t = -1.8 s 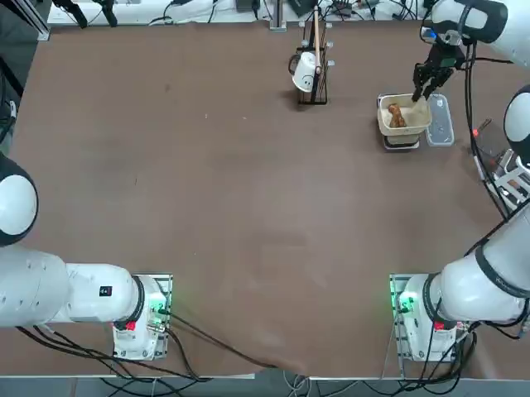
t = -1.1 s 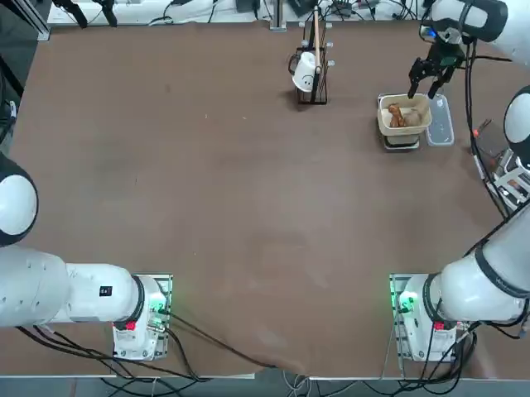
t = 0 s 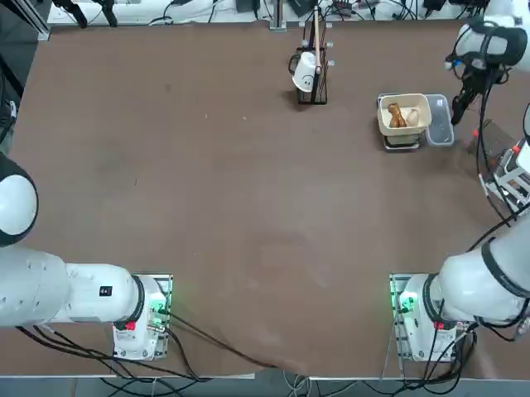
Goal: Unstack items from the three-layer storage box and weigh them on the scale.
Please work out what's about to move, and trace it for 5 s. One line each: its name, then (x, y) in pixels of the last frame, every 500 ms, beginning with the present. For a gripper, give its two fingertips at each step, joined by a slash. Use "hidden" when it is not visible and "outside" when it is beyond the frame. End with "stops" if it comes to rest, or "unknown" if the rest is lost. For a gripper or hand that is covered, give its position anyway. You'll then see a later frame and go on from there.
translucent drawer with red knob: (492, 145) (493, 146) (500, 152) (512, 163) (518, 168) stops
right gripper: (453, 124)/(456, 123) (462, 138)/(465, 137) (474, 148)/(477, 147) (486, 158)/(489, 158) (490, 160)/(493, 160) (487, 155)/(491, 154) (482, 152)/(486, 152) (475, 156)/(480, 156) (483, 160)/(488, 159) stops

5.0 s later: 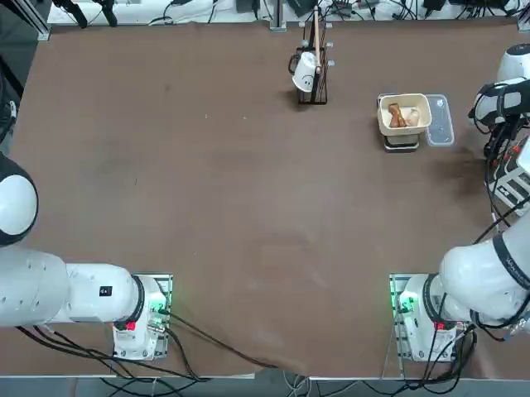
translucent drawer with red knob: (508, 175) (508, 175) (505, 172) (495, 164) (484, 155) stops
right gripper: (486, 158)/(492, 160) (486, 158)/(492, 160) (484, 156)/(489, 159) (476, 151)/(480, 152) (465, 144)/(469, 145) (461, 142)/(466, 142) (456, 139)/(460, 138) (455, 127)/(459, 127) (474, 143)/(479, 144) (479, 154)/(491, 154) (478, 158)/(491, 156)

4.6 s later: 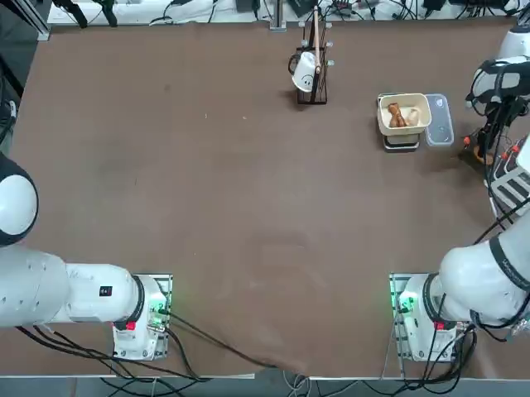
tan ginger piece: (484, 156) (484, 156) (484, 156) (486, 156) (492, 146) (476, 121) (441, 110) (418, 111) (408, 113) stops
right gripper: (478, 156)/(492, 155) (479, 158)/(490, 156) (480, 160)/(490, 157) (480, 160)/(490, 156) (484, 150)/(495, 146) (467, 123)/(478, 119) (433, 110)/(445, 106) (414, 104)/(431, 103) (418, 106)/(435, 106) (438, 114)/(447, 113) (452, 124)/(457, 123)

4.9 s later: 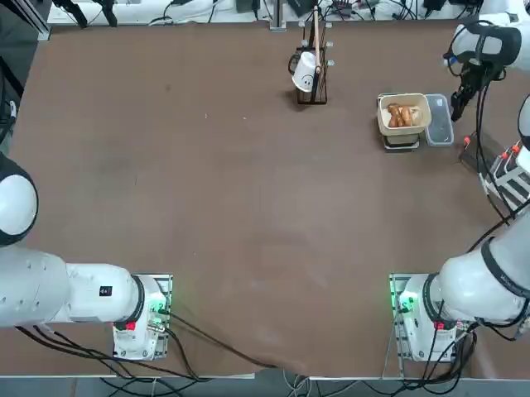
translucent drawer with red knob: (483, 153) (483, 153) (483, 153) (487, 157) (498, 166) (505, 172) stops
right gripper: (453, 121)/(457, 119) (453, 134)/(457, 133) (459, 144)/(463, 143) (463, 150)/(467, 149) (474, 157)/(478, 156) (482, 164)/(486, 163) (483, 166)/(487, 165) (485, 169)/(489, 168) (485, 170)/(489, 169) (485, 152)/(489, 150) (468, 102)/(479, 99)

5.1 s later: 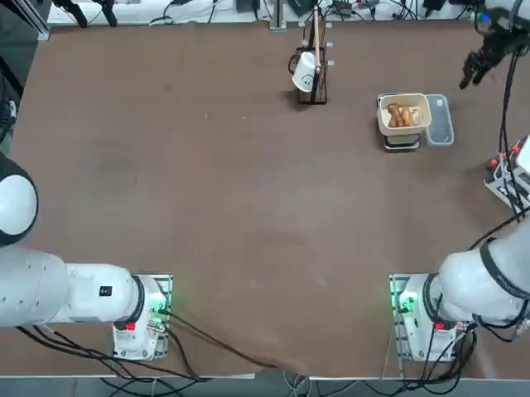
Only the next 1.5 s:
right gripper: (462, 88)/(475, 84) (454, 70)/(473, 67) (446, 53)/(471, 50) (441, 40)/(469, 37)

